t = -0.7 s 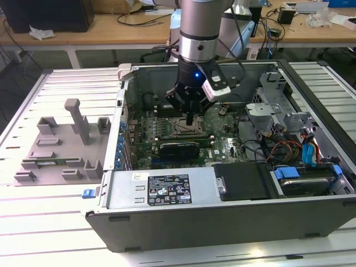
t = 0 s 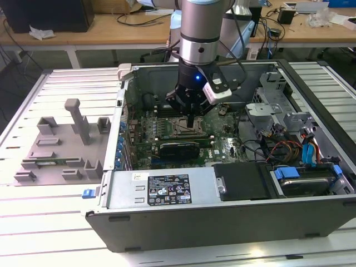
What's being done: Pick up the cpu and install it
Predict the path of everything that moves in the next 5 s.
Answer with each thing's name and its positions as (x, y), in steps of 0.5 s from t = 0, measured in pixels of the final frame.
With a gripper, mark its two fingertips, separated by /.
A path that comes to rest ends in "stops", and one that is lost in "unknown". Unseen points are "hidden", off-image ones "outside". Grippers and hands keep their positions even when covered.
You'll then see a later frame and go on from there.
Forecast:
metal CPU socket lever: (195, 129) (194, 130) (194, 131) (193, 131) (192, 132) (191, 132) (191, 133) stops
gripper: (190, 128)/(190, 128) (190, 129)/(190, 129) (187, 132)/(187, 132) (187, 133)/(187, 133) (185, 133)/(185, 133) (184, 133)/(184, 133) (183, 134)/(182, 134) (182, 135)/(182, 135) (181, 136)/(181, 136) stops

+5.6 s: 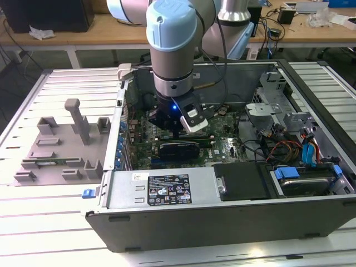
gripper: (177, 137)/(176, 137) (175, 138)/(175, 138) (175, 137)/(174, 137) (174, 136)/(174, 136) (173, 136)/(173, 136) (173, 136)/(172, 136) (173, 130)/(172, 130) (177, 132)/(177, 132) (187, 132)/(187, 132) (189, 127)/(189, 127) (189, 122)/(189, 122)

